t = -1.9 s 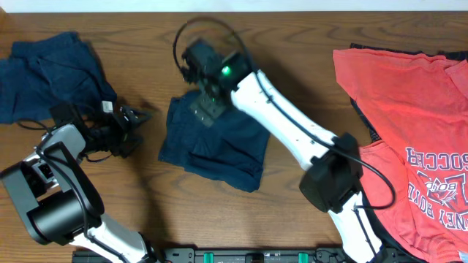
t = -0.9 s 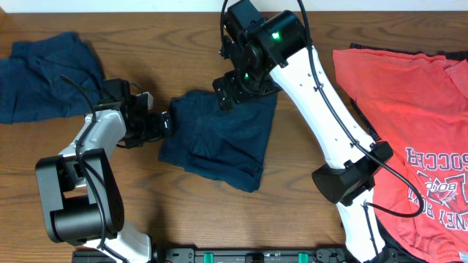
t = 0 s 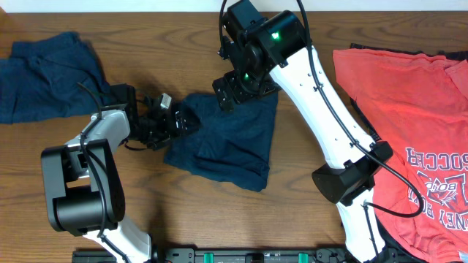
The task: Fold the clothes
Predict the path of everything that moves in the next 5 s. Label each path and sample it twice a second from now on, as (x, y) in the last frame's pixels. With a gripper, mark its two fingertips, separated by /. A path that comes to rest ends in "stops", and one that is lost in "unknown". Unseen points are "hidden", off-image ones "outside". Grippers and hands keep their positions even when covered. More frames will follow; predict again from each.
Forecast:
folded navy shorts: (224, 137) (224, 137) (227, 136) (227, 136) (227, 136) (226, 136) (225, 136) (248, 142) (264, 147) (270, 149) (270, 149)
robot's left gripper: (178, 138)/(198, 129) (179, 139)/(206, 134) (181, 134)/(209, 128) (181, 129)/(209, 123) (180, 131)/(208, 127) (164, 140)/(196, 137) (166, 140)/(197, 138) (196, 128)/(221, 125) (227, 144)/(240, 133) stops
robot's right gripper: (222, 107)/(258, 92) (222, 107)/(257, 92) (222, 107)/(258, 93) (222, 107)/(258, 93) (222, 107)/(258, 93) (220, 108)/(256, 94) (219, 110)/(254, 95) (228, 102)/(265, 89) (228, 102)/(265, 89) (232, 99)/(269, 86) (234, 97)/(271, 86)

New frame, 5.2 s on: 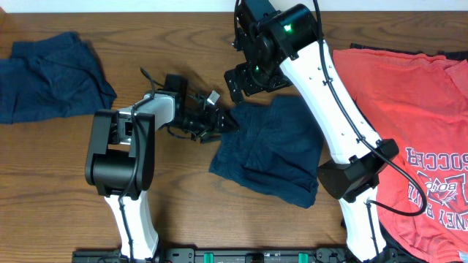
folded navy shorts: (270, 149) (269, 149) (236, 123) (227, 116) (227, 116) (227, 115) (228, 115) (229, 115) (232, 115) stops
robot's left gripper: (226, 138)/(238, 130) (230, 134)/(230, 133) (194, 120)/(194, 120) (173, 119)/(187, 101) (144, 121)/(158, 99) (147, 129)/(165, 111) (158, 127)/(173, 109) (174, 113)/(194, 101) (189, 129)/(211, 119) (199, 134)/(221, 125) (202, 124)/(223, 116)
robot's right gripper: (234, 97)/(270, 86) (233, 98)/(270, 86) (233, 98)/(270, 86) (233, 98)/(270, 86) (234, 98)/(270, 85) (233, 97)/(269, 84) (282, 69)/(321, 65) (325, 80)/(362, 85) (322, 81)/(359, 87) stops

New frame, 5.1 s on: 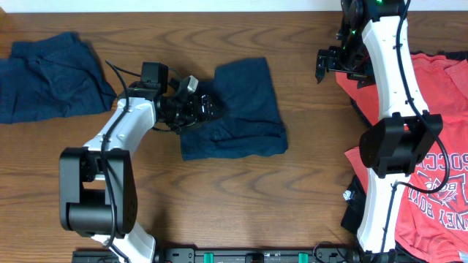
folded navy shorts: (235, 114) (235, 114) (236, 114) (243, 112) (247, 111) (242, 111) (235, 112) (229, 113) stops
robot's left gripper: (202, 123)/(223, 114) (205, 124)/(226, 115) (214, 131)/(235, 124) (217, 133)/(232, 126) (226, 131)/(226, 131) (212, 128)/(230, 121) (205, 130)/(221, 122) (192, 124)/(208, 115) (174, 134)/(201, 122) (171, 134)/(200, 122) (169, 135)/(195, 122)
robot's right gripper: (321, 81)/(357, 86) (321, 81)/(357, 86) (321, 82)/(357, 87) (321, 82)/(357, 87) (320, 82)/(357, 87) (297, 96)/(329, 100) (267, 125)/(293, 124) (259, 127)/(259, 127) (261, 127)/(261, 127) (260, 116)/(289, 110) (259, 85)/(290, 77)

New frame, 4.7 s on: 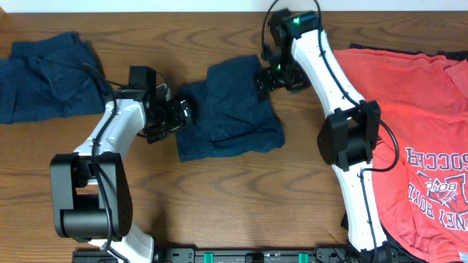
folded navy shorts: (230, 113) (230, 113) (231, 113) (246, 113) (256, 111) (256, 111) (256, 111) (251, 115) (245, 118) (241, 116) (228, 108)
robot's left gripper: (167, 132)/(195, 120) (171, 133)/(196, 120) (179, 124)/(202, 110) (198, 118)/(217, 105) (209, 124)/(220, 116) (209, 125)/(222, 114) (209, 126)/(223, 114) (210, 126)/(224, 112) (215, 128)/(231, 115) (226, 131)/(227, 130) (219, 123)/(220, 122)
robot's right gripper: (262, 100)/(292, 93) (258, 81)/(289, 72) (259, 72)/(291, 61) (252, 76)/(284, 64) (252, 76)/(284, 64) (274, 85)/(284, 83) (301, 107)/(301, 107) (289, 127)/(289, 127) (277, 131)/(277, 131) (275, 132)/(275, 132) (271, 71)/(284, 69)

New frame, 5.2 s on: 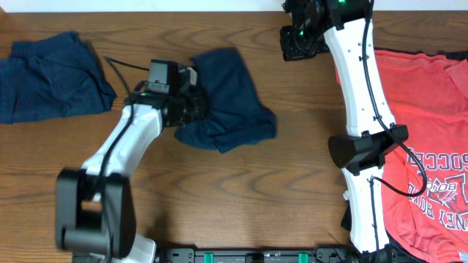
folded navy shorts: (223, 104) (164, 84) (95, 72) (69, 71) (48, 71) (52, 73) (55, 75) (56, 78) (57, 80) (57, 81) (53, 82)
robot's left gripper: (208, 111)/(210, 110) (162, 88)/(164, 88) (97, 82)/(98, 81) (21, 75)/(22, 74) (39, 77)/(40, 76) (39, 80)/(43, 73) (30, 98)/(42, 69) (51, 138)/(54, 106) (55, 165)/(57, 132) (33, 164)/(34, 127) (61, 133)/(75, 96)
robot's right gripper: (290, 56)/(290, 56) (268, 71)/(268, 71) (242, 106)/(242, 106) (240, 107)/(240, 107) (237, 110)/(237, 110) (230, 115)/(230, 115) (211, 125)/(240, 113) (209, 126)/(240, 112) (215, 123)/(246, 108) (230, 108)/(262, 95) (283, 79)/(317, 74)

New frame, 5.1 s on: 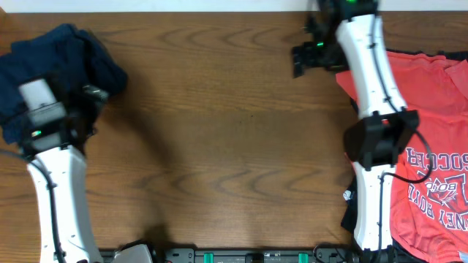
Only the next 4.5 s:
robot's left gripper: (73, 126)/(89, 91) (130, 109)/(157, 84) (122, 110)/(151, 84) stops
robot's right gripper: (294, 76)/(328, 73) (346, 69)/(381, 76) (349, 37)/(393, 40) (356, 25)/(405, 24) (355, 36)/(404, 35) (365, 35)/(416, 34) (456, 109)/outside outside outside outside

